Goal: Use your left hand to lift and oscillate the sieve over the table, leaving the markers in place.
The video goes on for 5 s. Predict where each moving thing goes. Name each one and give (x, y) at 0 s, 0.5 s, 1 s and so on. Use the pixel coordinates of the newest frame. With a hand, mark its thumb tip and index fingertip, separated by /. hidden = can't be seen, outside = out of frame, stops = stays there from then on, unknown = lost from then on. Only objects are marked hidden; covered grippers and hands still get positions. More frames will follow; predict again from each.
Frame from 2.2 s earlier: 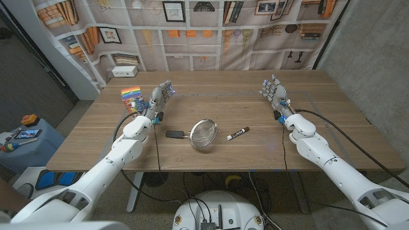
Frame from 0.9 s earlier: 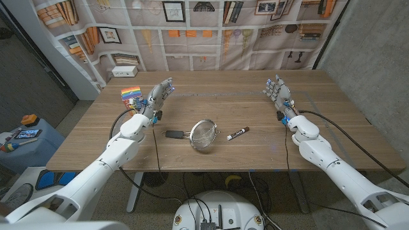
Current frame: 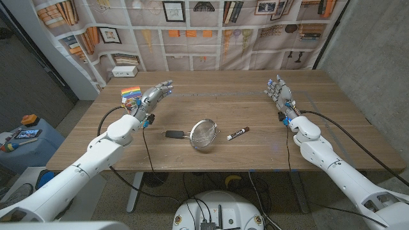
left robot hand: (172, 91)/(172, 81) (175, 93)/(174, 84) (177, 100)/(176, 88) (175, 108)/(175, 94) (172, 117)/(174, 100) (170, 125)/(174, 107) (169, 131)/(175, 112) (170, 135)/(176, 116) (170, 139)/(177, 118) (171, 142)/(177, 121) (172, 142)/(178, 123)

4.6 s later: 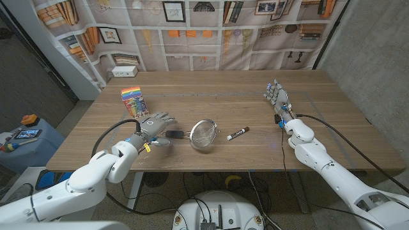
left robot hand: (171, 142)/(177, 121) (172, 142)/(178, 123) (174, 142)/(179, 125) (175, 142)/(179, 127) (177, 141)/(179, 129) (177, 140)/(179, 130) stops

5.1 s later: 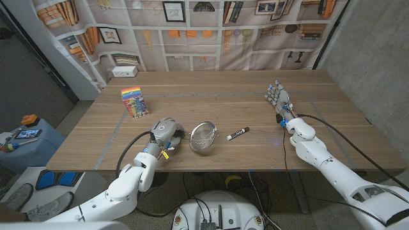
metal sieve with black handle: (194, 135) (193, 136) (193, 136) (193, 134) (194, 131) (194, 127) (194, 123) (194, 120) (195, 118) (197, 115) (199, 113)
left robot hand: (179, 139)/(180, 131) (179, 139)/(180, 131) (178, 138)/(179, 130) (177, 135)/(179, 127) (177, 132)/(180, 123) (177, 128)/(181, 120) (177, 125)/(180, 116) (176, 122)/(179, 113) (177, 121)/(180, 113) (180, 119)/(182, 112) (181, 119)/(184, 112)

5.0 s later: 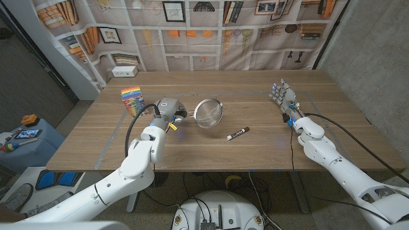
metal sieve with black handle: (199, 113) (199, 116) (199, 119) (199, 119) (199, 119) (199, 117) (201, 111) (203, 106) (205, 103) (206, 102) (204, 107)
left robot hand: (181, 119)/(184, 112) (182, 119)/(185, 114) (183, 120)/(183, 118) (184, 118)/(183, 118) (185, 116)/(182, 118) (185, 114)/(183, 117) (186, 110)/(185, 111) (188, 107)/(187, 107) (189, 105)/(190, 103) (190, 105)/(191, 102) (189, 106)/(189, 109)

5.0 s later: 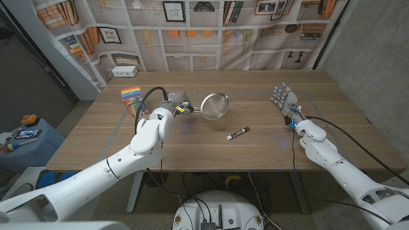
metal sieve with black handle: (204, 107) (202, 114) (199, 119) (200, 117) (200, 114) (201, 110) (203, 106) (204, 102) stops
left robot hand: (189, 106)/(189, 109) (188, 107)/(186, 116) (189, 107)/(183, 119) (189, 107)/(183, 118) (189, 107)/(183, 116) (188, 107)/(185, 112) (188, 107)/(187, 106) (189, 107)/(189, 101) (189, 106)/(190, 99) (189, 106)/(190, 99) (189, 107)/(189, 102)

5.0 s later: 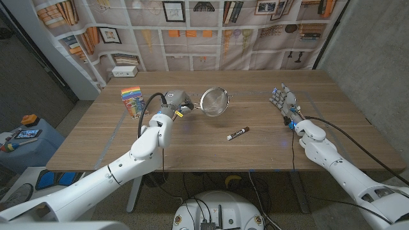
metal sieve with black handle: (204, 103) (203, 107) (201, 109) (199, 110) (199, 108) (200, 105) (201, 101) (203, 96) (204, 92) (204, 92) (204, 96)
left robot hand: (189, 107)/(189, 102) (189, 105)/(187, 107) (189, 104)/(185, 111) (189, 102)/(183, 112) (189, 101)/(183, 110) (188, 102)/(185, 106) (187, 103)/(186, 102) (187, 102)/(187, 97) (188, 100)/(189, 92) (187, 100)/(189, 91) (188, 102)/(189, 95)

